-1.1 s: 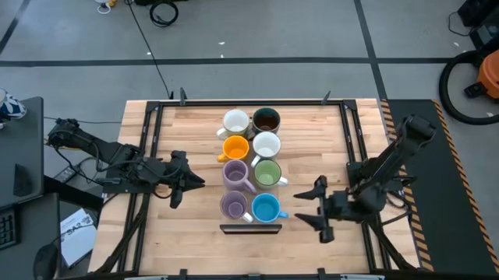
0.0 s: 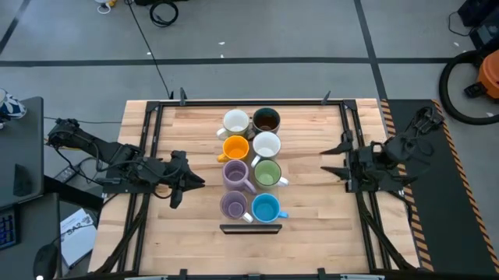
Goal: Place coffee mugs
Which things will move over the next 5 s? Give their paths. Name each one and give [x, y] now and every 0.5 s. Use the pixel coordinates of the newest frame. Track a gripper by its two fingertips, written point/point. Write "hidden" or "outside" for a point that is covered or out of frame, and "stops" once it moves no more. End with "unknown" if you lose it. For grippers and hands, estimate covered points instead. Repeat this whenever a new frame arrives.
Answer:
robot's left gripper: [205, 182]/[205, 185] [205, 182]/[205, 185] [205, 182]/[205, 185] [205, 182]/[205, 185] [207, 186]/[206, 188] [206, 188]/[206, 191] [207, 188]/[206, 191] [208, 184]/[207, 187] [187, 157]/[187, 160] [181, 159]/[181, 162] [186, 162]/[186, 165]
robot's right gripper: [321, 165]/[321, 152] [310, 160]/[311, 149] [314, 161]/[315, 150] [313, 162]/[315, 151] [315, 145]/[320, 136] [315, 181]/[312, 170] [311, 165]/[311, 154] stops

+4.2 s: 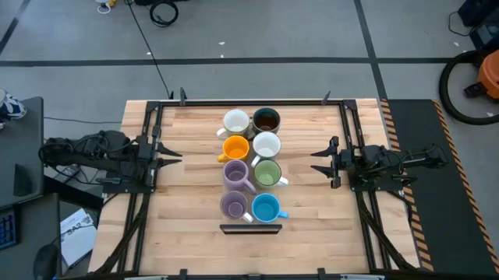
robot's left gripper: [184, 157]/[183, 160] [182, 160]/[182, 163] [189, 163]/[189, 166] [194, 166]/[193, 169] stops

